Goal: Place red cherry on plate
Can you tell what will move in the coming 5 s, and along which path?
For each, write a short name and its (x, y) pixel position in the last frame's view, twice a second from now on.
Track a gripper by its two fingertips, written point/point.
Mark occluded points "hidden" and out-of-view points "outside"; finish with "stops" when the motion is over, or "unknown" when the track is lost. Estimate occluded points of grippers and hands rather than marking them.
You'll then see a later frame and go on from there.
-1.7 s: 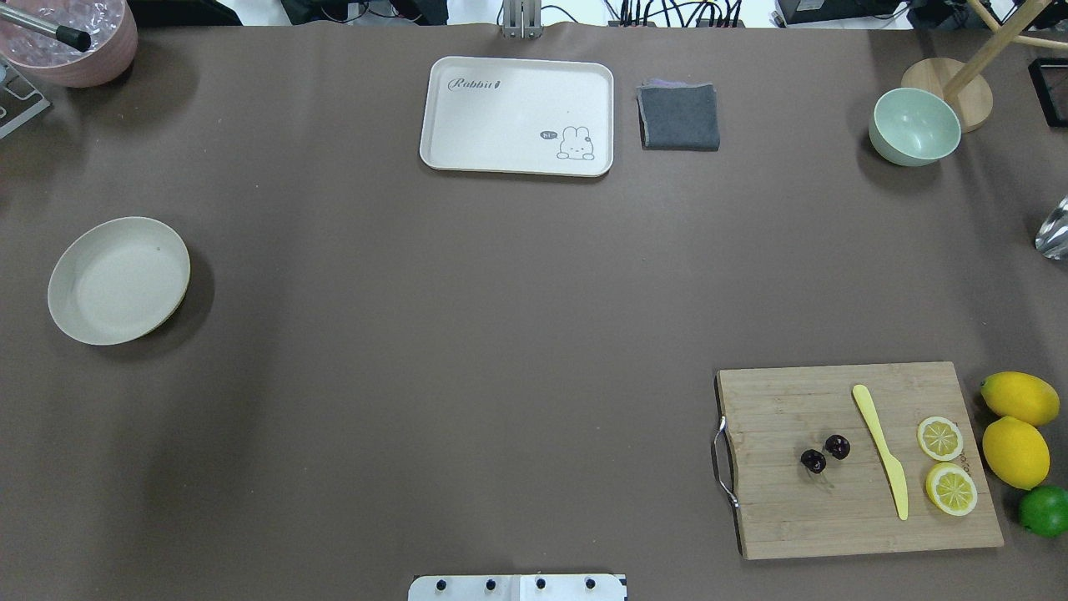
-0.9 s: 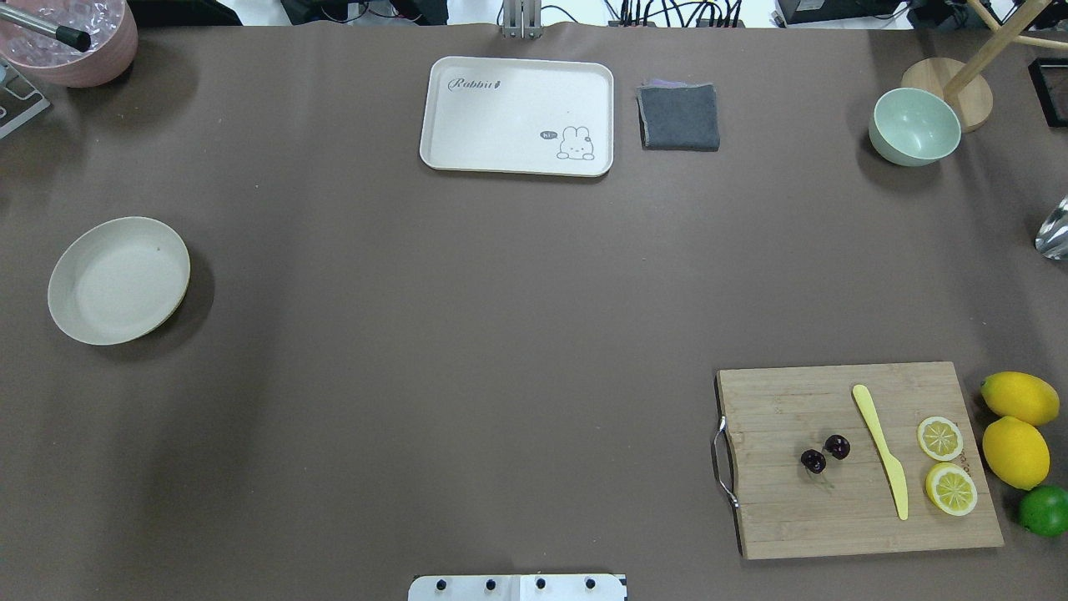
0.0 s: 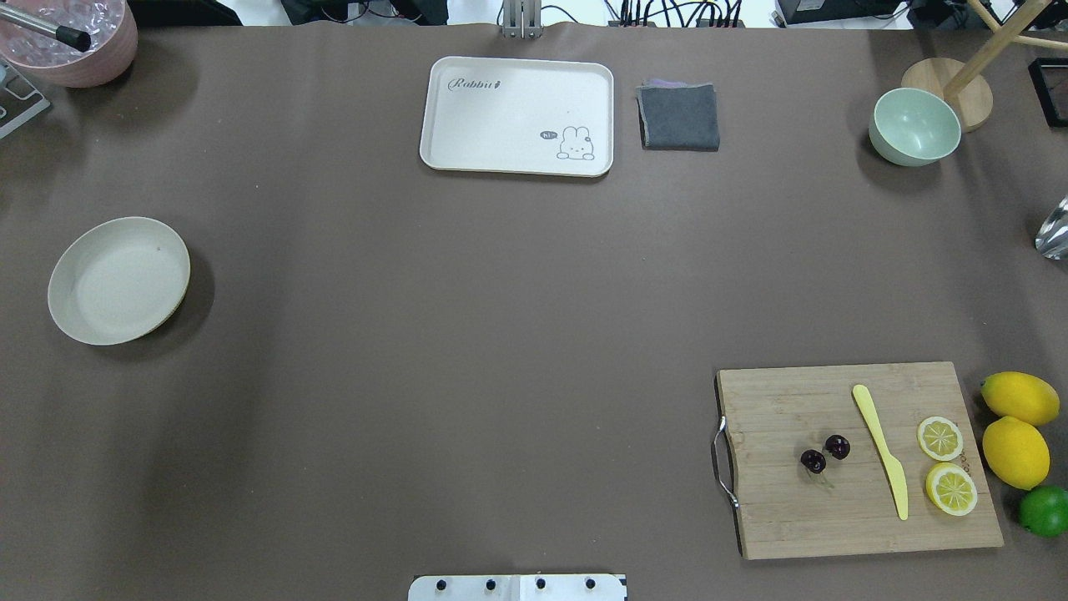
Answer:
robot's left gripper: outside outside outside outside outside outside outside outside outside/(49, 260) (23, 277)/(73, 287) (45, 289)/(75, 295)

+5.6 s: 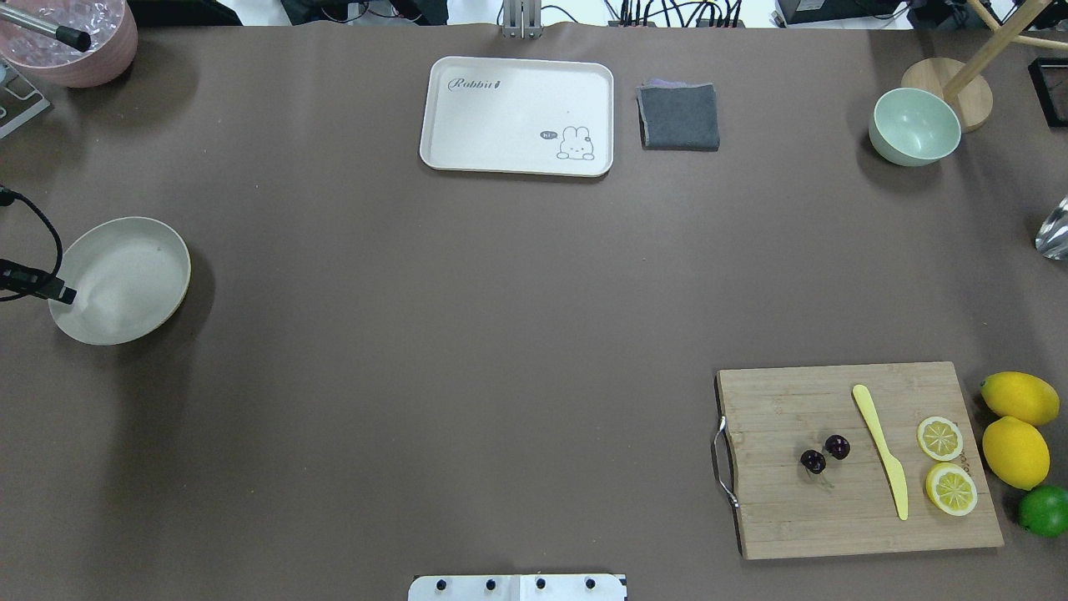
round cream plate: (118, 280) (123, 256) (127, 231) (153, 204) (331, 190) (483, 259) (532, 319) (532, 336) stops
robot's left gripper: (50, 292)/(73, 297) (60, 295)/(65, 296) (64, 265)/(67, 265) (72, 195)/(75, 194) (269, 201)/(272, 200) (426, 277)/(429, 276) (466, 337)/(468, 336) (465, 350)/(470, 348) (420, 305)/(471, 288) (375, 263)/(433, 248) (351, 239)/(411, 225)
robot's right gripper: outside outside outside outside outside outside outside (1025, 240)/outside (963, 265)/(1032, 273) (864, 296)/(932, 304) (799, 357)/(868, 366)

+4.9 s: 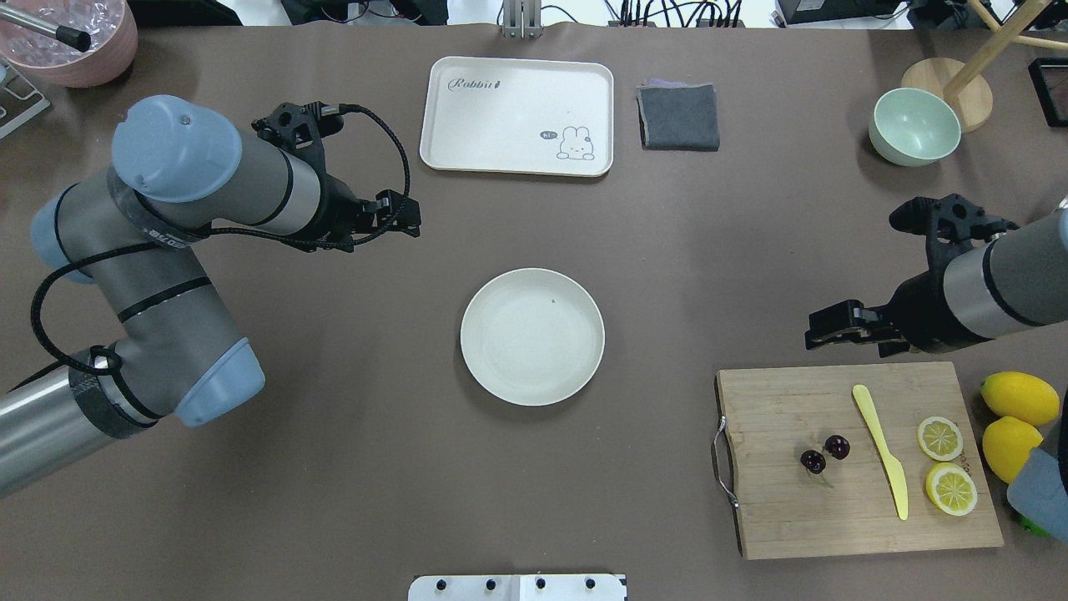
pair of dark red cherries: (826, 456) (826, 456) (826, 456) (826, 456) (826, 456) (826, 456) (826, 456) (826, 441) (826, 421) (722, 374) (617, 327)
robot's left gripper: (355, 243)/(415, 230) (346, 232)/(406, 219) (340, 224)/(401, 210) (337, 222)/(398, 207) (337, 223)/(398, 209) (339, 224)/(399, 210) (338, 225)/(398, 211) (338, 225)/(399, 211) (337, 224)/(398, 210) (332, 220)/(393, 207) (275, 181)/(337, 182)
robot's right gripper: (811, 342)/(880, 349) (794, 377)/(863, 395) (802, 412)/(870, 436) (792, 428)/(859, 453) (803, 428)/(866, 452) (819, 434)/(866, 451) (815, 441)/(861, 458) (821, 448)/(846, 456) (825, 410)/(846, 418) (748, 363)/(766, 372) (617, 311)/(635, 318)

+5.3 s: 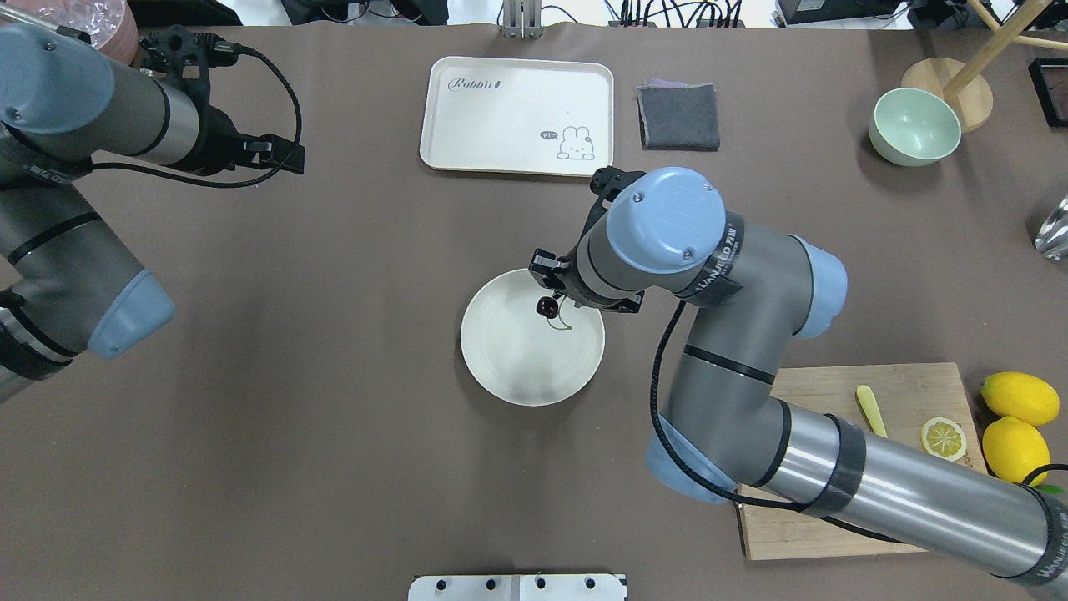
pair of dark red cherries: (557, 300) (533, 325) (529, 341) stops
robot's left gripper: (238, 162)/(300, 167) (223, 155)/(286, 160) (219, 153)/(283, 157) (175, 135)/(240, 141) (4, 129)/(72, 146) outside outside outside outside stops
robot's right gripper: (561, 293)/(579, 300) (534, 319)/(550, 325) (526, 314)/(566, 328) (609, 268)/(677, 283) (812, 239)/(888, 244) (1009, 236)/outside outside outside stops

